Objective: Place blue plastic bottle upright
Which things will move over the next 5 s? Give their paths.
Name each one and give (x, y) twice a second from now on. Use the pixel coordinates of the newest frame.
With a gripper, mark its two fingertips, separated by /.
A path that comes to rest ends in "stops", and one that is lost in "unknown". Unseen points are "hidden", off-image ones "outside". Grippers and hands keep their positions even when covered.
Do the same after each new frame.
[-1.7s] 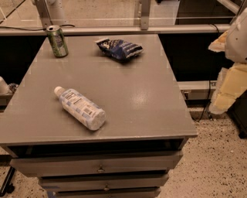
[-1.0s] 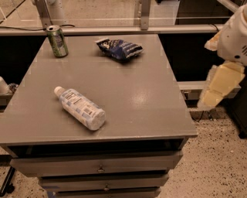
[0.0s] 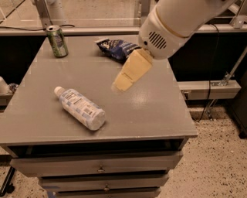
clear plastic bottle with blue label: (81, 109) (81, 109) (81, 109) (81, 109) (81, 109) (81, 109) (81, 109) (81, 109) (81, 109) (82, 108) (84, 94)
robot gripper with yellow fingers: (115, 90)/(140, 47) (113, 90)/(139, 47) (99, 89)/(127, 48) (77, 87)/(110, 49) (54, 88)/(93, 53) (46, 94)/(89, 63) (44, 101)/(89, 71) (47, 108)/(90, 79) (51, 113)/(90, 86) (62, 109)/(80, 92) (63, 94)/(79, 79)

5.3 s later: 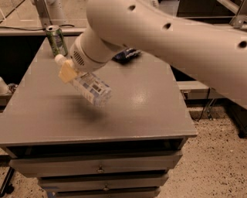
clear plastic bottle with blue label: (84, 81) (83, 58) (93, 43) (91, 41) (90, 40) (88, 41) (88, 44) (90, 53) (91, 62) (95, 69) (99, 67)
robot gripper with yellow fingers: (63, 80)/(78, 66) (62, 51)/(73, 41) (75, 34)/(83, 27) (72, 34)/(81, 27) (72, 34)/(81, 26) (72, 37)/(84, 26) (73, 44)/(86, 29) (76, 55)/(90, 37) (77, 63)/(92, 45) (82, 71)/(96, 52) (87, 69)/(101, 49)

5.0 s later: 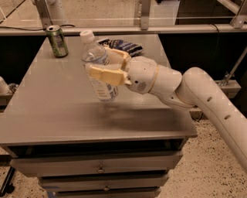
clear plastic bottle with blue label: (99, 67) (117, 65) (135, 63) (145, 65) (151, 70) (152, 76) (149, 80) stops
robot gripper with yellow fingers: (87, 69)/(101, 49) (107, 67)/(121, 48) (127, 66)/(141, 46) (138, 69)/(153, 50) (144, 74)/(159, 55) (146, 79)/(159, 60) (143, 82)/(156, 64) (142, 83)/(155, 64) (142, 84)/(155, 64) (149, 100)/(156, 58) (170, 95)/(176, 39)

